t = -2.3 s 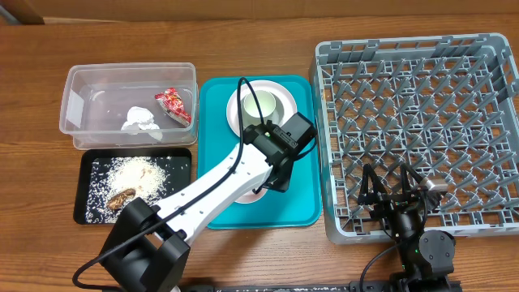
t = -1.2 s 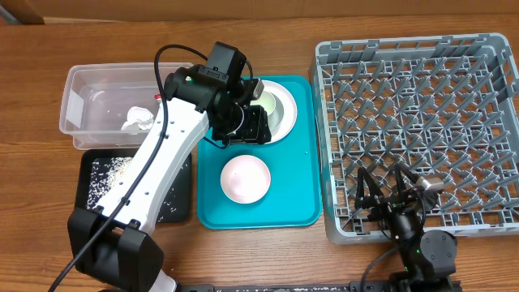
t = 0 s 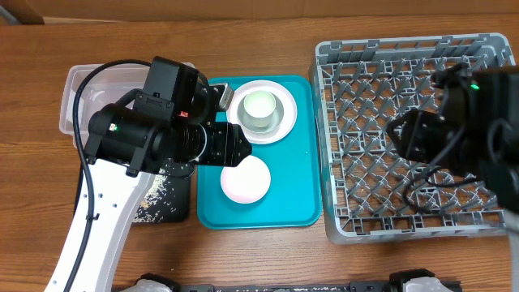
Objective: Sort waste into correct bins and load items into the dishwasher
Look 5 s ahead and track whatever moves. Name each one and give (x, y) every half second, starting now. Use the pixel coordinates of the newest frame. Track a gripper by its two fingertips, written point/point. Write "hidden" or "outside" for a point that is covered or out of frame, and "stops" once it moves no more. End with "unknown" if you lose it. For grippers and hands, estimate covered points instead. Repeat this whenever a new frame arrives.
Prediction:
small pink bowl: (245, 179) (245, 179) (245, 179) hidden hidden (245, 179) (245, 179) (246, 180) (243, 177) (244, 149) hidden
robot's left gripper: (229, 149)/(250, 149) (223, 145)/(246, 145) (194, 128)/(214, 126) (127, 130)/(147, 118) (119, 137)/(156, 113) stops
robot's right gripper: (389, 130)/(397, 132) (372, 144)/(372, 144) (286, 150)/(290, 150) (212, 200)/(220, 197) (219, 192)/(232, 186) (255, 165)/(272, 161) (269, 178)/(281, 176) (266, 181)/(273, 180) (268, 181)/(268, 181) (291, 127)/(292, 127) (388, 67)/(388, 67)

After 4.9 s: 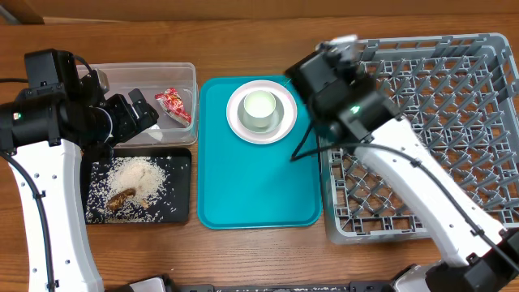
robot's right gripper: (363, 81)/(363, 81) (498, 39)/(498, 39) (517, 67)/(517, 67) (472, 66)/(472, 66) (473, 52)/(473, 52) (468, 63)/(468, 63) (444, 73)/(444, 73) (408, 93)/(431, 87) (384, 112)/(423, 102) (370, 92)/(405, 88) (382, 58)/(386, 58)

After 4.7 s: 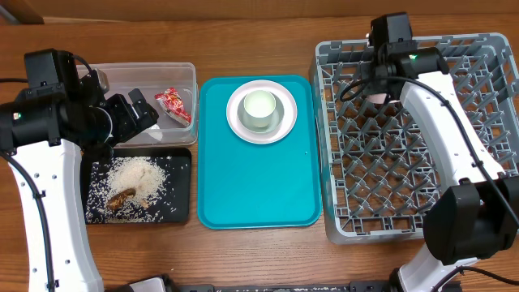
robot's right gripper: (378, 78)/(385, 77) (394, 69)/(397, 69) (418, 107)/(421, 108) (360, 86)/(366, 88) (282, 103)/(300, 103) (239, 115)/(260, 105) (231, 111)/(245, 104) (236, 119)/(247, 113) (234, 112)/(246, 106) (238, 111)/(249, 106) (247, 113)/(254, 109)

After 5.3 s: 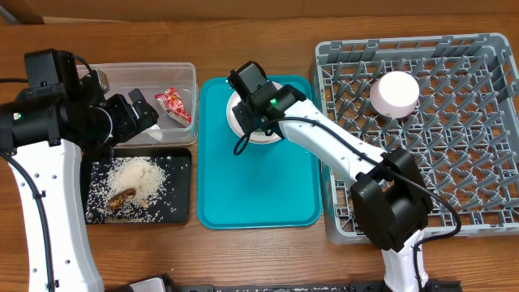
white cup: hidden hidden hidden hidden (328, 58) (329, 78) (330, 98) (328, 107) (334, 101) (342, 98) (343, 109)
robot's right gripper: (250, 113)/(255, 110) (252, 114)/(255, 112) (255, 112)/(255, 112) (263, 78)/(263, 78) (341, 55)/(341, 55) (353, 86)/(353, 86) (346, 94)/(346, 94) (344, 104)/(344, 104) (346, 108)/(346, 108) (362, 122)/(362, 122) (369, 119)/(369, 119)

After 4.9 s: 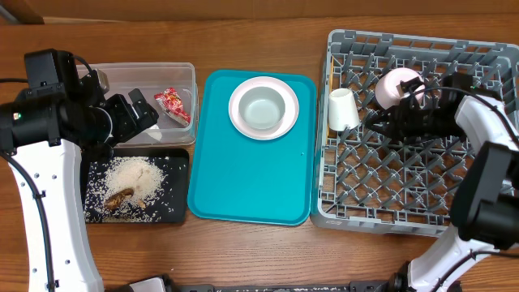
robot's right gripper: (367, 124)/(367, 124) (324, 125)/(344, 124) (318, 131)/(338, 129) (321, 143)/(326, 142) (324, 148)/(328, 147) (319, 121)/(331, 120) (271, 146)/(282, 142) (264, 187)/(265, 186) (274, 193)/(274, 193) (295, 197)/(295, 196) (305, 190)/(305, 190)

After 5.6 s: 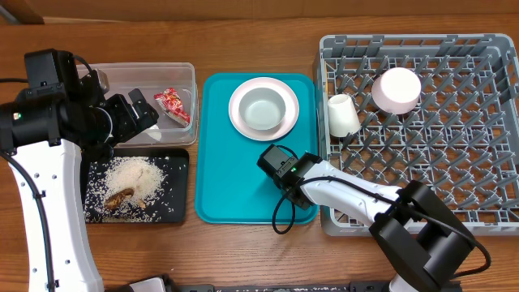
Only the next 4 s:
robot's right gripper: (312, 184)/(312, 184) (317, 172)/(317, 172) (278, 119)/(282, 115) (222, 130)/(244, 113) (219, 123)/(242, 111) (225, 130)/(246, 119) (233, 122)/(248, 115) (238, 116)/(252, 110) (239, 117)/(253, 111)

